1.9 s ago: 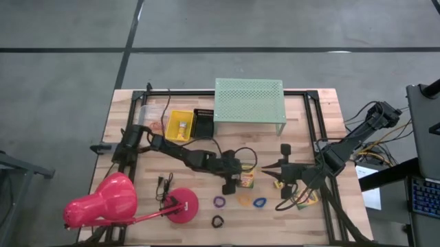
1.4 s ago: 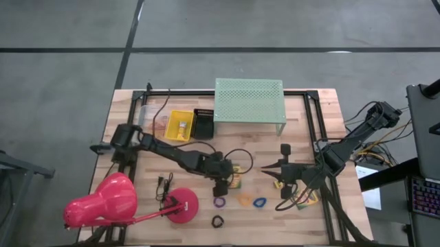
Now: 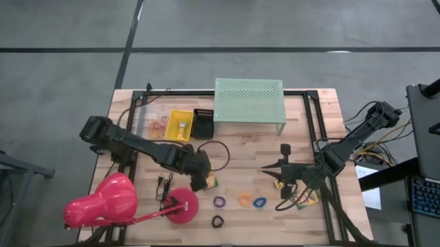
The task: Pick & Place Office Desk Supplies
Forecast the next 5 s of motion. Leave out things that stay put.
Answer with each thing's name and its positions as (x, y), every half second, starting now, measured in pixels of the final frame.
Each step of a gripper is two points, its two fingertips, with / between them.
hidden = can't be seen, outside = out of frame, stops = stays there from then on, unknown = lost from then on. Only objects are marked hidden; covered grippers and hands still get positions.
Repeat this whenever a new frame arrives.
yellow and green crayon box: (208, 176) (208, 176) (208, 176) (208, 176) (208, 176) (207, 176) (207, 175) (209, 171) (212, 168) stops
robot's left gripper: (200, 164)/(203, 174) (197, 155)/(200, 164) (200, 163)/(200, 173) (203, 164)/(202, 172) (201, 165)/(201, 172) (200, 164)/(201, 171) (201, 165)/(201, 166) stops

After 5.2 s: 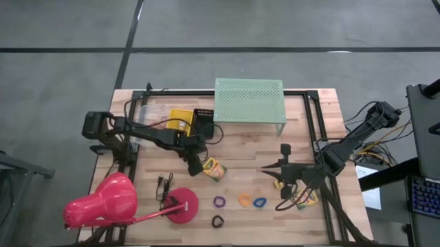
robot's left gripper: (199, 164)/(199, 164) (196, 162)/(197, 165) (195, 163)/(197, 166) (196, 162)/(198, 165) (199, 160)/(202, 162) (199, 162)/(201, 164) (203, 155)/(204, 158) (205, 158)/(207, 166) (201, 164)/(203, 171) (198, 160)/(200, 165) (195, 162)/(199, 166)

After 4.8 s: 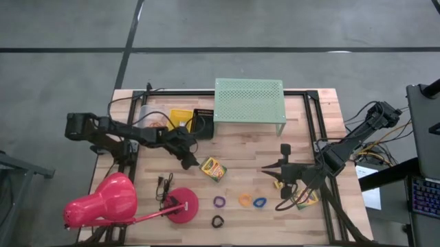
robot's left gripper: (196, 161)/(199, 165) (197, 162)/(201, 166) (197, 162)/(201, 166) (200, 164)/(203, 168) (202, 165)/(205, 168) (201, 163)/(204, 167) (201, 163)/(204, 167) (205, 162)/(207, 167) (206, 162)/(208, 167) (206, 166)/(207, 168) (206, 169)/(207, 171)

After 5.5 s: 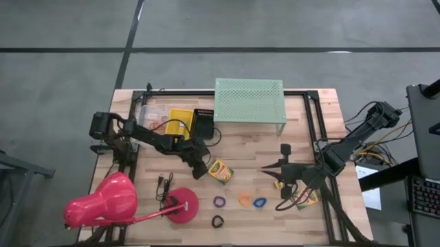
yellow and green crayon box: (221, 172) (221, 172) (219, 167) (216, 162) (212, 158) (208, 153) (202, 137) (199, 124) (195, 115) (181, 107) (176, 111)
robot's left gripper: (205, 172)/(206, 175) (205, 173)/(205, 173) (205, 167)/(205, 167) (203, 161)/(203, 161) (202, 161)/(202, 161) (202, 155)/(202, 155) (199, 140)/(199, 140) (194, 123)/(194, 123) (194, 113)/(194, 113) (183, 105)/(183, 105) (177, 111)/(177, 111)

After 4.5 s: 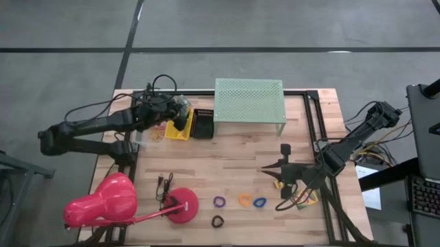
yellow and green crayon box: (181, 107) (176, 111) (177, 113) (180, 116) (180, 118) (178, 119) stops
robot's left gripper: (183, 105)/(183, 105) (177, 111)/(177, 111) (179, 114)/(179, 114) (183, 116)/(183, 116) (180, 115)/(180, 115) (179, 116)/(183, 118) (182, 111)/(189, 116) (189, 114)/(195, 122) (200, 133)/(201, 144) (201, 141)/(201, 153) (201, 143)/(201, 154)

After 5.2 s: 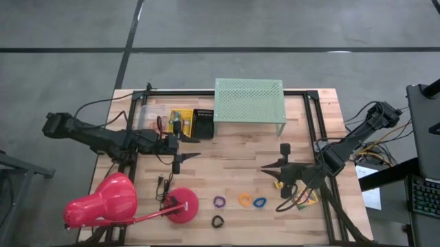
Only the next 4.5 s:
robot's right gripper: (262, 170)/(262, 168) (262, 170)/(262, 168) (261, 170)/(261, 168) (261, 170)/(261, 168) (261, 170)/(261, 168) (261, 170)/(261, 168) (260, 171)/(260, 168) (267, 173)/(267, 171) (284, 181)/(284, 176) (284, 188)/(284, 177)

